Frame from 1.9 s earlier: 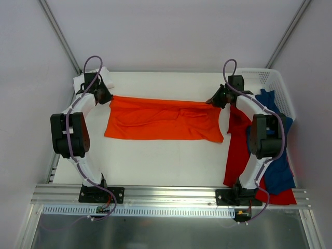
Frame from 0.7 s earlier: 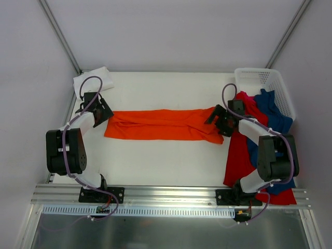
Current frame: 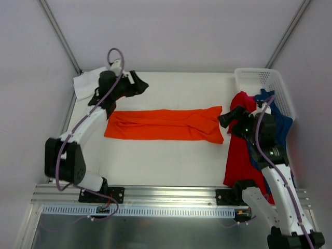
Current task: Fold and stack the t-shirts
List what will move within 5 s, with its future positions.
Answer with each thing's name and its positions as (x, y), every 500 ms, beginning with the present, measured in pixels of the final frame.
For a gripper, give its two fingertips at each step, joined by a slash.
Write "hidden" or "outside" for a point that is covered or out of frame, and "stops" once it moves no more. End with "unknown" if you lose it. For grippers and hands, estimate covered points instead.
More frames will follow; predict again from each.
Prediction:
orange t-shirt: (165, 125) (165, 125) (165, 125) (165, 122) (163, 119) (162, 118) (162, 118) (162, 118) (161, 116) (157, 108) (158, 104)
robot's left gripper: (138, 87)/(149, 85) (195, 111)/(198, 112) (208, 121)/(209, 121) (206, 126)/(207, 126) (188, 107)/(188, 107) (156, 88)/(162, 88) (146, 84)/(155, 84) (134, 109)/(144, 108) (135, 110)/(145, 110) (130, 110)/(140, 109) (129, 112)/(139, 111)
robot's right gripper: (219, 117)/(233, 125) (224, 141)/(238, 149) (224, 147)/(238, 155) (225, 148)/(239, 157) (228, 148)/(243, 156) (227, 145)/(241, 153) (209, 110)/(209, 110) (201, 110)/(201, 110) (199, 108)/(199, 108) (187, 86)/(187, 86) (176, 58)/(179, 67)

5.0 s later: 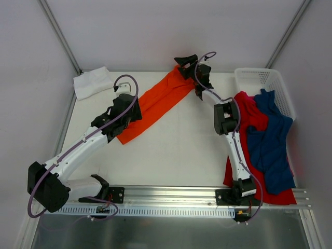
orange t-shirt: (158, 104) (158, 104) (158, 104) (158, 104) (158, 103) (158, 103) (163, 109) (173, 114) (181, 120) stops
robot's left gripper: (129, 112)/(139, 111) (122, 110)/(132, 108) (114, 114)/(125, 112) (110, 119)/(122, 117) (110, 120)/(121, 118) (109, 121)/(121, 119) (113, 122)/(124, 120) (129, 138)/(139, 137) (143, 170)/(152, 169) (163, 166)/(172, 165) (170, 166)/(173, 166)
robot's right gripper: (176, 58)/(179, 67) (159, 66)/(165, 72) (136, 131)/(149, 137) (119, 136)/(132, 141) (117, 134)/(128, 140) (125, 140)/(125, 140) (152, 152)/(152, 152) (183, 157)/(183, 157) (201, 164)/(201, 164) stops

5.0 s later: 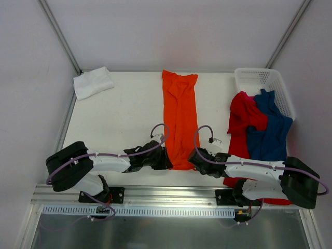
orange t-shirt: (181, 120) (180, 121) (179, 120) (179, 113) (178, 110) (179, 108) stops
robot's left gripper: (170, 166)/(173, 166) (168, 167)/(169, 167) (169, 162)/(169, 162) (166, 145)/(166, 145) (160, 136)/(161, 136) (163, 121)/(164, 121) (165, 114)/(166, 114) (168, 110)/(169, 110) (164, 106)/(174, 104) (153, 96)/(168, 93) (149, 104)/(163, 101)
robot's right gripper: (198, 164)/(198, 164) (198, 165)/(198, 165) (191, 161)/(191, 161) (194, 145)/(194, 145) (194, 137)/(194, 137) (194, 121)/(194, 121) (194, 116)/(194, 116) (193, 112)/(193, 112) (185, 106)/(201, 108) (189, 97)/(202, 99) (188, 123)/(188, 123)

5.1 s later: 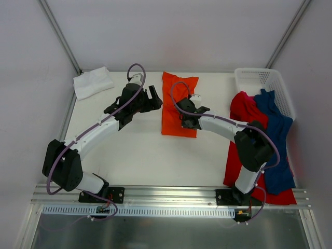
orange t-shirt: (179, 106) (179, 106) (179, 106) (179, 106) (179, 106) (179, 106) (179, 106) (179, 106) (179, 106) (180, 112) (180, 118)
robot's left gripper: (148, 104)/(162, 102) (146, 105)/(160, 103) (145, 104)/(159, 102) (145, 105)/(159, 103) (156, 139)/(166, 136) (158, 139)/(167, 135) (158, 133)/(166, 129) (161, 132)/(168, 128) (163, 132)/(168, 129) (166, 134)/(167, 134) (163, 142)/(164, 142)
robot's right gripper: (188, 124)/(188, 124) (191, 120)/(191, 120) (192, 116)/(192, 116) (189, 92)/(203, 96) (201, 126)/(216, 132) (193, 136)/(206, 143) (187, 126)/(198, 133) (186, 126)/(192, 130) (189, 130)/(189, 130) (186, 132)/(186, 132) (186, 143)/(186, 143)

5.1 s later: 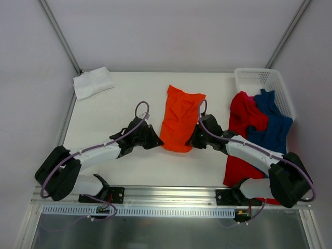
orange t-shirt: (181, 120) (180, 118) (179, 113) (180, 111) (183, 106) (184, 103) (184, 103) (184, 101) (187, 97) (192, 96) (196, 95)
robot's left gripper: (163, 143)/(163, 143) (160, 133)/(161, 132) (164, 109)/(165, 109) (166, 100)/(167, 100) (167, 95)/(168, 95) (158, 93)/(171, 88) (148, 101)/(162, 95) (142, 118)/(155, 112) (140, 122)/(154, 117) (143, 127)/(157, 122) (148, 113)/(162, 109)
robot's right gripper: (187, 144)/(187, 144) (189, 136)/(189, 136) (190, 117)/(190, 117) (192, 108)/(192, 108) (192, 96)/(194, 97) (188, 84)/(201, 91) (182, 81)/(187, 83) (179, 97)/(179, 97) (191, 84)/(191, 84) (202, 92)/(202, 92) (200, 79)/(210, 88)

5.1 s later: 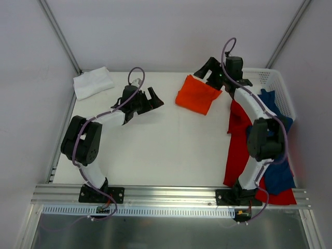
orange t-shirt: (197, 95) (197, 95) (197, 95) (199, 94) (196, 90) (188, 87) (150, 82) (131, 80) (105, 77) (95, 75) (90, 76)
robot's left gripper: (150, 108)/(163, 103) (164, 106)/(174, 98) (184, 107)/(196, 101) (180, 104)/(193, 97) (185, 94)/(187, 92) (173, 88)/(173, 87) (134, 78)/(135, 77) (123, 71)/(123, 71) (91, 67)/(91, 67) (80, 66)/(81, 65) (67, 80)/(77, 74)
robot's right gripper: (195, 74)/(207, 82) (210, 107)/(224, 112) (216, 115)/(232, 121) (219, 120)/(235, 125) (220, 120)/(236, 126) (217, 122)/(233, 127) (213, 124)/(228, 129) (209, 128)/(223, 133) (207, 133)/(220, 139) (203, 132)/(215, 138) (202, 132)/(214, 138)

